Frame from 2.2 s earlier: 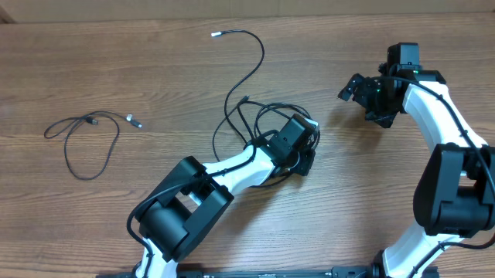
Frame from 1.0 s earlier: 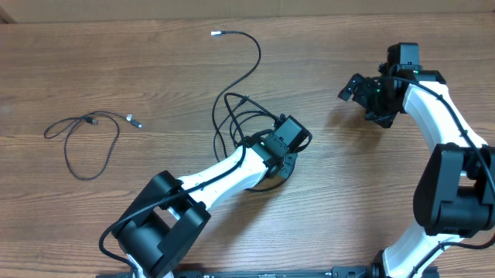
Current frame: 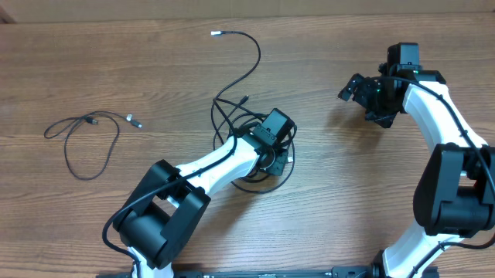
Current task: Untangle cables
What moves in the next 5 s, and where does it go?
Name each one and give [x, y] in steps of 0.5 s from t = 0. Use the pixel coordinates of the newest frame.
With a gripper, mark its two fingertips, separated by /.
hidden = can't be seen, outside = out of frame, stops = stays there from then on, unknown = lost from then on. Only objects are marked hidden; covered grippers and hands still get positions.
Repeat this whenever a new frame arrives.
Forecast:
robot's left gripper: [268, 162]/[275, 163] [267, 165]/[279, 169] [267, 158]/[278, 162] [262, 161]/[273, 167] [235, 161]/[257, 163] [223, 175]/[242, 171] [231, 176]/[244, 170] [238, 173]/[247, 169] [241, 172]/[246, 170] stops

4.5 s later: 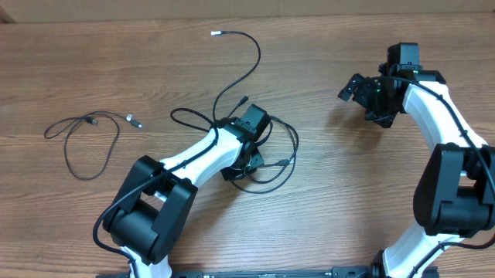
long black cable: [251, 117] [251, 117] [251, 117] [251, 117] [251, 117] [251, 117] [252, 116] [254, 115] [256, 115] [257, 112] [253, 97]
robot's left gripper: [242, 172]/[245, 171] [243, 172]/[244, 172] [243, 172]/[244, 172] [243, 172]/[244, 172] [243, 172]/[244, 172] [243, 172]/[244, 172] [244, 171]/[244, 171] [248, 166]/[248, 166] [254, 168]/[254, 168] [255, 167]/[256, 167] [262, 122]/[263, 122]

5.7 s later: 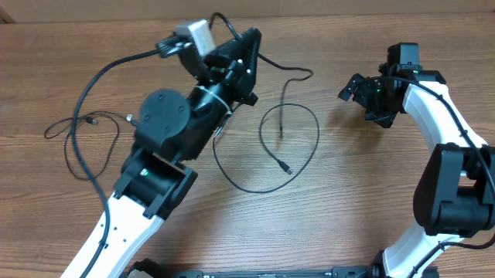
long black cable: [236, 66] [203, 54] [151, 42] [151, 53] [138, 76] [122, 102] [120, 116] [121, 121] [124, 117] stops
short black USB cable: [267, 145] [258, 146] [250, 146] [248, 143] stops
robot's left gripper: [252, 31]/[253, 31] [198, 6]/[198, 5] outside outside [102, 13]/[102, 13] [84, 70]/[84, 70] [96, 106]/[96, 106] [101, 121]/[130, 115] [123, 97]/[160, 89] [166, 104]/[196, 97] [202, 111]/[231, 111]

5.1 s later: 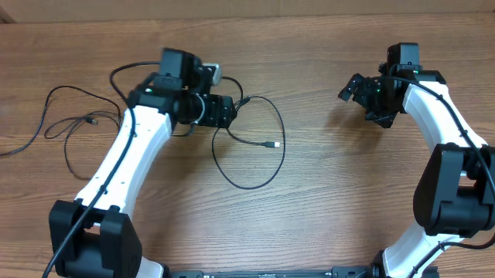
short black USB cable: [247, 140] [247, 140] [247, 140] [247, 144] [246, 149] [245, 152] [244, 153] [243, 153] [245, 154] [260, 158] [276, 159]
robot's left gripper: [208, 112]/[234, 113] [227, 118]/[227, 118] [230, 127]/[233, 127] [240, 150]/[241, 150] [249, 169]/[252, 169] [233, 181]/[239, 181] [219, 164]/[235, 164] [203, 159]/[231, 159] [208, 176]/[232, 173] [241, 178]/[241, 178] [256, 172]/[257, 172]

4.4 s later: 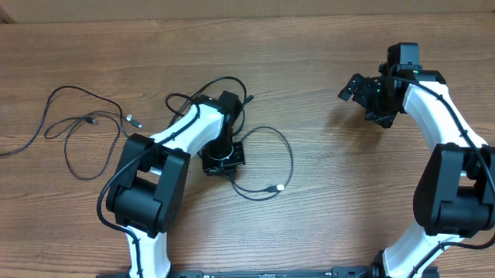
long black cable: [125, 117] [128, 116] [129, 117] [130, 117] [132, 116] [134, 116] stops
short black USB cable: [254, 158] [275, 159] [278, 159] [279, 159] [284, 162] [288, 165] [293, 168] [293, 168] [289, 167] [283, 165] [270, 160]
robot's left gripper: [232, 179]/[233, 179] [257, 180]/[257, 180] [254, 132]/[262, 131] [242, 125]/[251, 125] [240, 142]/[248, 141] [264, 159]/[270, 159] [275, 173]/[284, 173] [277, 176]/[282, 176] [276, 182]/[280, 181] [275, 181]/[275, 181] [245, 173]/[245, 173]

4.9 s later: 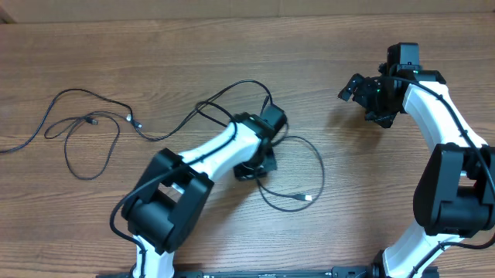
short black USB cable: [278, 164] [236, 147] [232, 147] [232, 147] [232, 147] [232, 147] [232, 148] [231, 155] stops
robot's left gripper: [255, 176]/[255, 176] [198, 144]/[198, 143] [178, 145]/[199, 140] [210, 163]/[230, 156] [223, 186]/[244, 171] [237, 188]/[249, 173] [245, 182]/[246, 181] [221, 193]/[222, 193] [210, 198]/[219, 189] [211, 198]/[219, 188] [205, 197]/[214, 192]

